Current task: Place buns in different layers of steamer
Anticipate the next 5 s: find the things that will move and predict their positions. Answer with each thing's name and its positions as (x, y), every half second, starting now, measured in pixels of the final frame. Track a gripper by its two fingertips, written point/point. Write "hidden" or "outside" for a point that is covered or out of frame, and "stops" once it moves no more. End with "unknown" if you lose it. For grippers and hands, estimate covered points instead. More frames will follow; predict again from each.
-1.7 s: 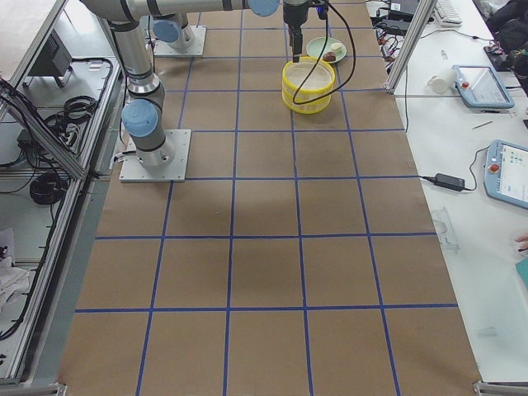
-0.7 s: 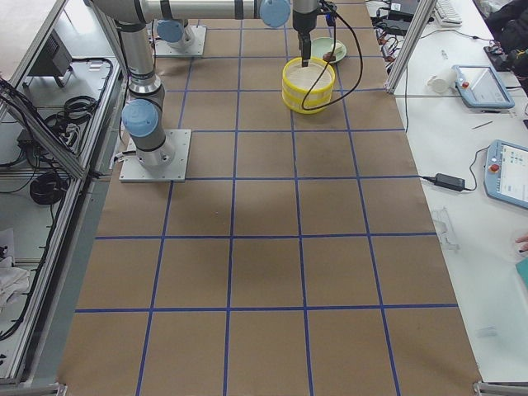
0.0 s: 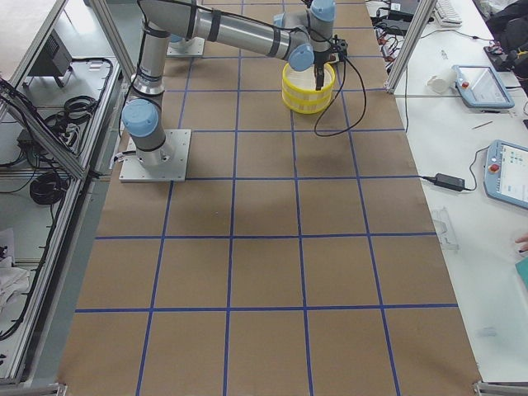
yellow steamer layer: (309, 78) (309, 79) (309, 79) (310, 78) (311, 77) (313, 96) (314, 113) stops
robot's left gripper: (311, 18)/(320, 26) (321, 23)/(331, 30) (328, 29)/(338, 35) (329, 38)/(340, 44) (328, 42)/(339, 48) (327, 45)/(338, 50) (329, 48)/(334, 51) (330, 40)/(332, 41) (330, 38)/(331, 39) (321, 59)/(322, 60) (310, 80)/(311, 81)
robot's right gripper: (316, 74)/(318, 91) (314, 85)/(316, 101) (314, 91)/(315, 100) (313, 96)/(313, 97) (315, 93)/(315, 95) (321, 119)/(322, 121) (321, 129)/(322, 131) stops

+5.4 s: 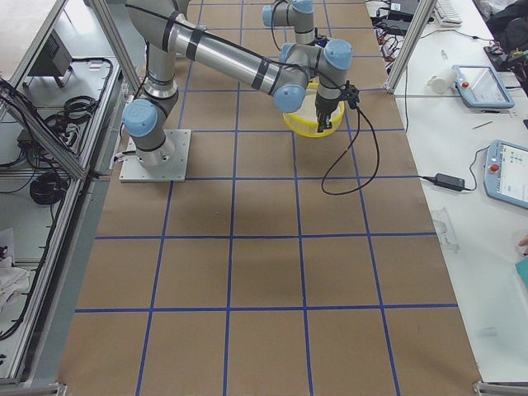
yellow steamer layer: (314, 115) (313, 114) (313, 109) (314, 90) (313, 81) (311, 78) stops
robot's left gripper: (307, 83)/(310, 85) (304, 74)/(314, 81) (305, 56)/(314, 64) (306, 33)/(313, 43) (315, 26)/(318, 36) (324, 36)/(326, 47) (328, 41)/(330, 52) (328, 48)/(330, 56) (327, 48)/(331, 57) (328, 46)/(332, 55) (326, 50)/(330, 59)
robot's right gripper: (320, 130)/(320, 132) (320, 130)/(320, 132) (319, 129)/(320, 130) (317, 107)/(317, 108) (312, 90)/(312, 92) (312, 93)/(312, 95) (310, 96)/(310, 98) (309, 97)/(309, 98) (308, 98)/(308, 99) (308, 97)/(308, 100) (312, 86)/(311, 100)

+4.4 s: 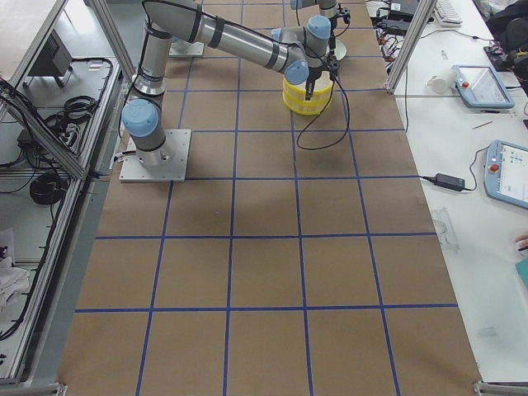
brown bun: hidden hidden hidden (325, 53) (323, 46) (320, 38) (318, 44) (316, 60) (315, 77) stops
robot's left gripper: (328, 45)/(332, 55) (326, 49)/(330, 58) (325, 51)/(329, 59) (326, 54)/(327, 55) (325, 38)/(326, 39) (322, 29)/(323, 30) (317, 48)/(318, 49) (315, 70)/(316, 70) (309, 64)/(317, 69) (303, 33)/(311, 42) (294, 3)/(299, 13)
robot's right gripper: (308, 98)/(308, 100) (312, 88)/(310, 100) (311, 74)/(311, 90) (299, 58)/(299, 75) stops

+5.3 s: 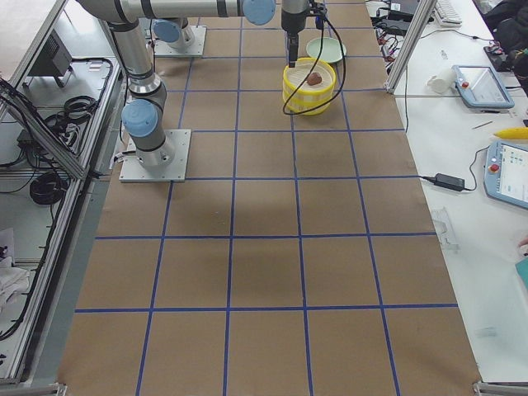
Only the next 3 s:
robot's left gripper: outside/(298, 8) outside outside/(291, 1) stops
robot's right gripper: (291, 51)/(292, 67) (298, 49)/(300, 66) (303, 49)/(306, 65) (303, 50)/(307, 66) (303, 49)/(307, 65) (300, 39)/(304, 55) (298, 44)/(301, 60)

